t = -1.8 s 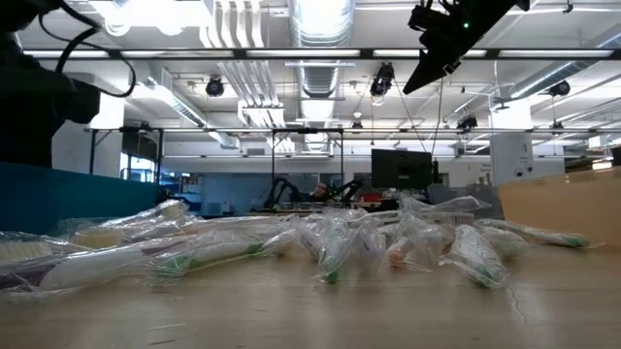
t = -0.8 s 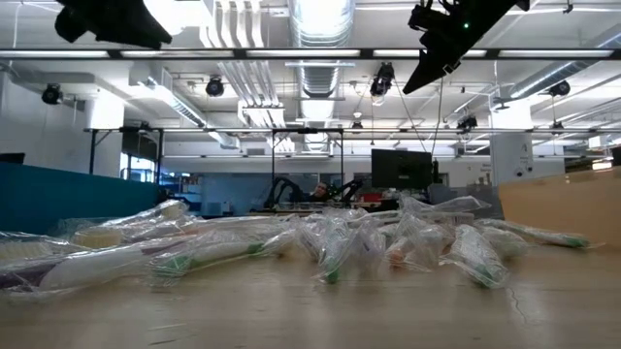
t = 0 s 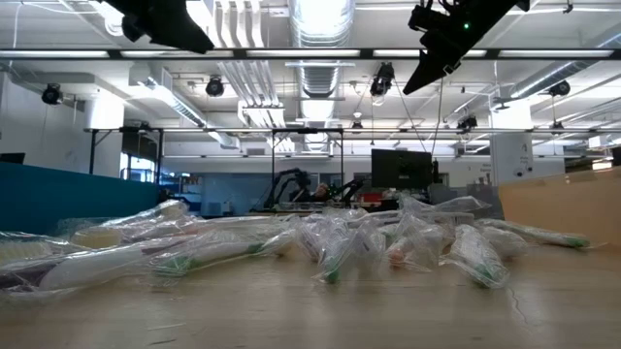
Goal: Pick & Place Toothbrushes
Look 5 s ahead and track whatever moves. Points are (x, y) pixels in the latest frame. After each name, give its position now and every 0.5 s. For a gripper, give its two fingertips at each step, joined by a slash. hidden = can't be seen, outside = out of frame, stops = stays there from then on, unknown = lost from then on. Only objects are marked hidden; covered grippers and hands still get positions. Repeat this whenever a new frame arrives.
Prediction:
wrapped toothbrush: (439, 219) (439, 219) (439, 219) (439, 219) (439, 219) (439, 219) (439, 219) (441, 187) (444, 156) (499, 134) (559, 118)
robot's left gripper: (208, 52)/(215, 49) (243, 94)/(249, 91) (261, 135)/(266, 133) (274, 142)/(278, 139) (276, 140)/(280, 136) (275, 141)/(279, 137) (273, 143)/(277, 139) (273, 143)/(277, 140) (273, 143)/(277, 140) (276, 140)/(280, 137) (278, 136)/(281, 134)
robot's right gripper: (404, 94)/(404, 94) (414, 129)/(414, 129) (418, 161)/(419, 161) (434, 196)/(435, 197) (439, 221)/(439, 220) (436, 227)/(435, 227) (436, 229)/(436, 229) (436, 197)/(436, 197) (444, 157)/(444, 157) (489, 129)/(490, 129) (569, 120)/(570, 120)

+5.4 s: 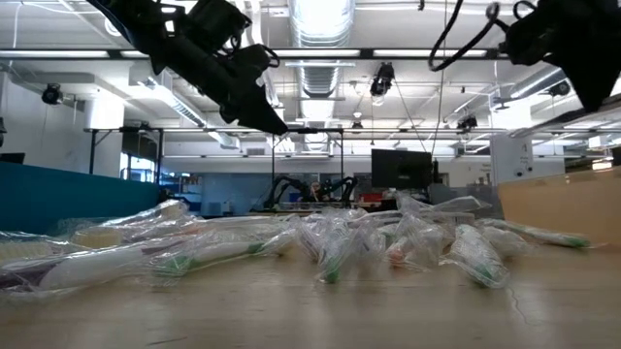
wrapped toothbrush: (580, 114) (604, 111) hidden hidden hidden hidden hidden hidden hidden hidden hidden
robot's left gripper: (281, 132)/(285, 130) (286, 124)/(290, 121) (288, 121)/(292, 119) (289, 120)/(293, 117) (289, 119)/(293, 117) (289, 120)/(293, 117) (285, 127)/(289, 123) (283, 131)/(288, 125) stops
robot's right gripper: (603, 110)/(604, 110) outside outside outside outside (604, 147)/(619, 147) (529, 120)/(534, 120) (467, 110)/(473, 110) (400, 98)/(407, 101) (400, 123)/(404, 126) (365, 147)/(369, 148)

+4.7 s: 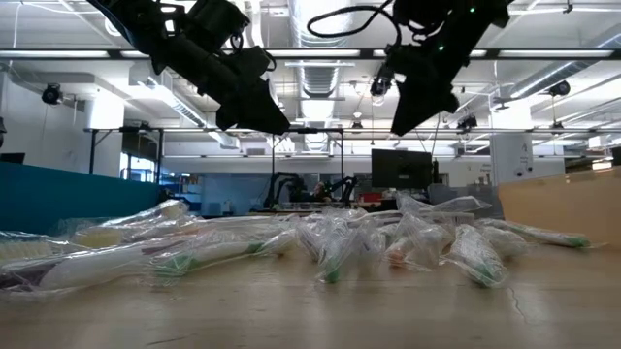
robot's left gripper: (282, 132)/(288, 126) (282, 131)/(288, 125) (283, 90)/(288, 82) stops
robot's right gripper: (391, 135)/(395, 137) (345, 153)/(349, 154) (306, 179)/(313, 182) (304, 205)/(312, 207) (310, 215)/(318, 217) (325, 226)/(336, 227) (327, 226)/(330, 226) (321, 211)/(321, 211) (322, 215)/(326, 215) (313, 213)/(324, 215) (317, 228)/(325, 229)

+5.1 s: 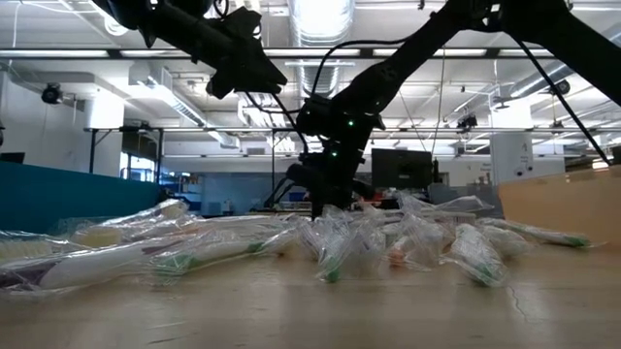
wrapped white toothbrush: (338, 218) (338, 218) (320, 197) (303, 185) (313, 204) (332, 215) (336, 218) (336, 219) (336, 219) (333, 193) (390, 143)
wrapped green and white toothbrush: (475, 256) (475, 256) (475, 256) (475, 256) (513, 258) (523, 259) stops
wrapped orange and white toothbrush: (409, 245) (409, 245) (409, 245) (409, 245) (436, 247) (442, 247) stops
robot's right gripper: (319, 229)/(325, 229) (328, 226)/(328, 226) (294, 186)/(295, 186) (289, 181)/(290, 181) (315, 207)/(315, 207) (332, 214)/(332, 214) (331, 218)/(334, 218) (323, 212)/(331, 213) (328, 228)/(332, 228) (317, 201)/(318, 201) (385, 147)/(385, 147)

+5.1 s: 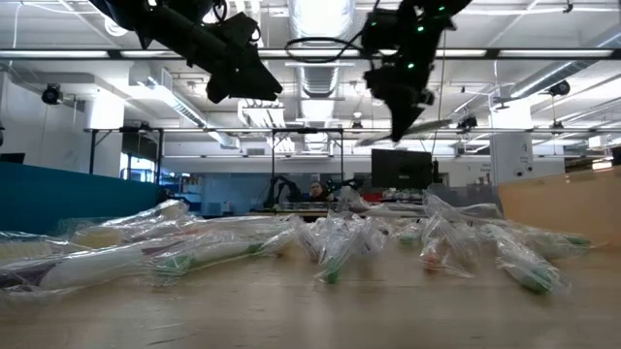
wrapped white toothbrush: (405, 133) (458, 143) (478, 160) (484, 180) hidden hidden hidden hidden hidden hidden hidden
robot's left gripper: (275, 98)/(281, 90) (276, 95)/(282, 88) (278, 92)/(283, 85) (278, 92)/(284, 84) (278, 92)/(284, 84) (278, 92)/(284, 84) (277, 95)/(282, 87) (261, 115)/(266, 107) (241, 103)/(243, 89) (205, 128)/(212, 115) (181, 158)/(192, 153)
robot's right gripper: (398, 140)/(399, 140) (454, 146)/(455, 146) (476, 175)/(477, 175) (477, 194)/(477, 194) (481, 207)/(481, 206) (478, 197)/(480, 193) (464, 156)/(470, 155) (449, 129)/(451, 129) (431, 125)/(432, 126) (419, 131)/(422, 131) (415, 151)/(420, 152)

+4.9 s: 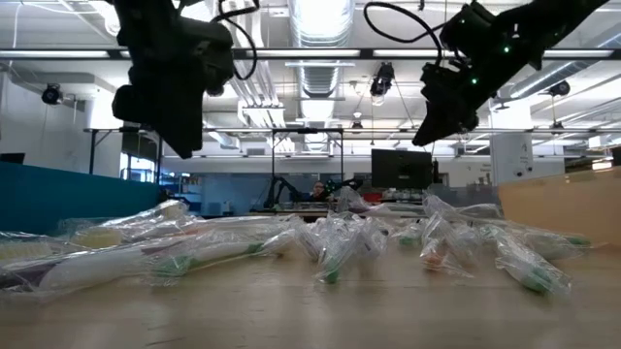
wrapped orange and white toothbrush: (131, 220) (131, 220) (131, 220) (131, 220) (130, 221) (123, 223) (105, 224) (121, 190) (122, 122) (80, 110) (37, 134)
robot's left gripper: (186, 156)/(196, 149) (158, 163)/(170, 164) (158, 178)/(173, 181) (172, 192)/(193, 195) (165, 205)/(186, 208) (158, 216)/(178, 219) (165, 218)/(174, 219) (193, 199)/(201, 199) (227, 108)/(232, 105) (167, 105)/(172, 103) (114, 141)/(118, 140)
robot's right gripper: (413, 146)/(418, 147) (416, 153)/(421, 154) (418, 156)/(422, 156) (419, 156)/(421, 156) (419, 156)/(422, 156) (419, 158)/(424, 158) stops

